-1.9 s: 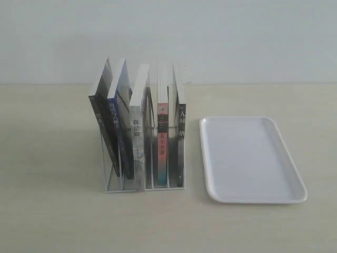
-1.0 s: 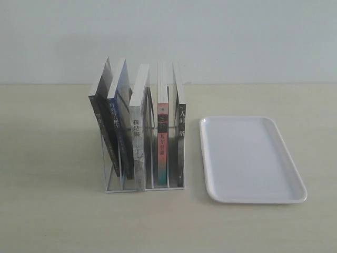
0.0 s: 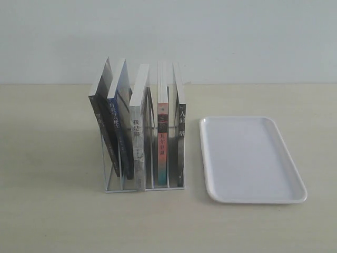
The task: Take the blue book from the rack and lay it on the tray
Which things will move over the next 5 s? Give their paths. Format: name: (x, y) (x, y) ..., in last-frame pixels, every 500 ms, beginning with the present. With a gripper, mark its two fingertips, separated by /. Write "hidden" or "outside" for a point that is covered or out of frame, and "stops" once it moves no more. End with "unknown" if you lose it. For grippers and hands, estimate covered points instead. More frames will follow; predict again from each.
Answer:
black book with white lettering: (180, 122) (180, 122) (180, 122) (180, 122) (180, 122) (180, 122) (180, 122) (180, 122) (180, 122) (180, 103) (178, 59)
robot's right gripper: outside outside outside outside (277, 90)/(277, 90) (208, 82)/(209, 82) (180, 85)/(188, 85) (160, 85)/(191, 86) (165, 117)/(190, 117) (177, 78)/(183, 78) (180, 24)/(187, 25)

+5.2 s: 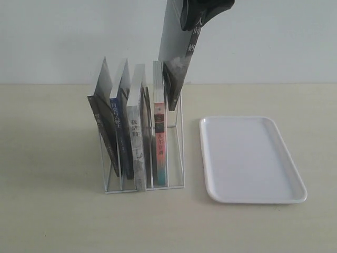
black book with white lettering: (177, 41) (177, 41) (183, 91) (181, 110) (180, 119) (180, 121) stops
robot's right gripper: (180, 24)/(187, 25) (180, 24)/(187, 25) (185, 74)/(192, 75) (179, 98)/(186, 98) (171, 106)/(190, 105) (173, 57)/(190, 58) (146, 61)/(146, 61) (156, 60)/(157, 60) (143, 71)/(172, 68) (142, 106)/(168, 101) (154, 110)/(165, 108)

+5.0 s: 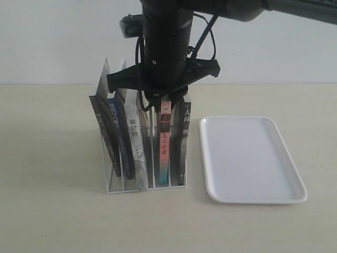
blue book with moon cover: (121, 116) (121, 117) (125, 118) stops
red and teal book: (164, 122) (166, 110) (172, 65) (172, 66) (172, 73) (168, 111) (169, 122) stops
robot's right gripper: (154, 110)/(165, 108) (156, 91)/(168, 89) (171, 33)/(185, 32) (172, 34)/(185, 33) (170, 42)/(183, 41) (159, 94)/(170, 92) (153, 97)/(179, 91) (136, 58)/(137, 58) (102, 71)/(129, 71) (109, 96)/(132, 95) (115, 103)/(128, 103)

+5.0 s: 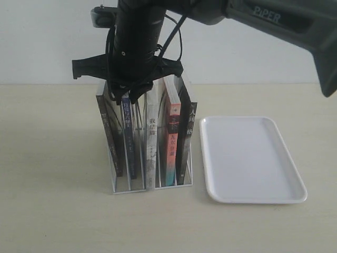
blue book with moon cover: (128, 118) (131, 118) (128, 87) (126, 57) (127, 38) (130, 11) hidden hidden (325, 62) (321, 56) (303, 54)
robot's right gripper: (115, 103)/(128, 103) (120, 106)/(128, 105) (118, 80)/(125, 79) (116, 4)/(125, 5) (116, 4)/(125, 5) outside outside outside outside outside outside

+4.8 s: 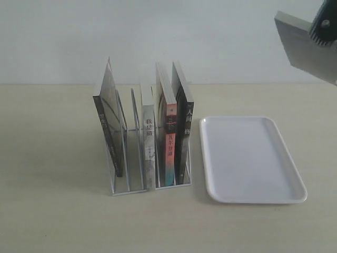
blue book with moon cover: (313, 49) (283, 72) (250, 104) (241, 115) (239, 120) (241, 124) (246, 131) (249, 151) (250, 156) stops
robot's right gripper: outside (310, 74)/(310, 65) (266, 106)/(267, 98) (252, 124)/(253, 117) (250, 128)/(249, 121) (259, 128)/(259, 122) (269, 146)/(273, 120) (288, 159)/(291, 148) (292, 155)/(292, 155) (291, 155)/(292, 155) (301, 108)/(301, 107)

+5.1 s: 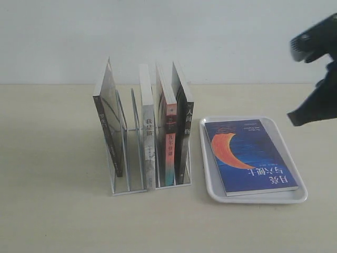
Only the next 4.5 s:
robot's right gripper: (320, 99)/(320, 99) outside outside outside outside outside outside outside stops

